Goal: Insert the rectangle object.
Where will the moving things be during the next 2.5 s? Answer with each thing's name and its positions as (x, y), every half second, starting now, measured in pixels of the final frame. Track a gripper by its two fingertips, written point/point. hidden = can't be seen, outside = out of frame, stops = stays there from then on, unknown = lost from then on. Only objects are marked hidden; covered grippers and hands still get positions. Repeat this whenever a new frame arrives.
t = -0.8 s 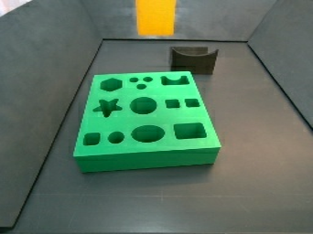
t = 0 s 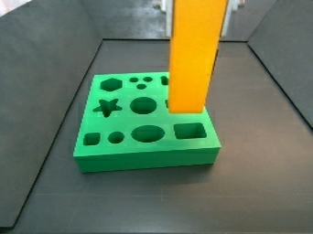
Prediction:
orange rectangular block: (194, 45) (198, 55) (199, 74) (201, 86) (202, 93) (200, 104)
robot gripper: (170, 36)/(223, 36) (175, 45)/(225, 44) (178, 67)/(225, 66) (182, 80)/(227, 79) (183, 87)/(227, 86) (181, 99)/(223, 98)

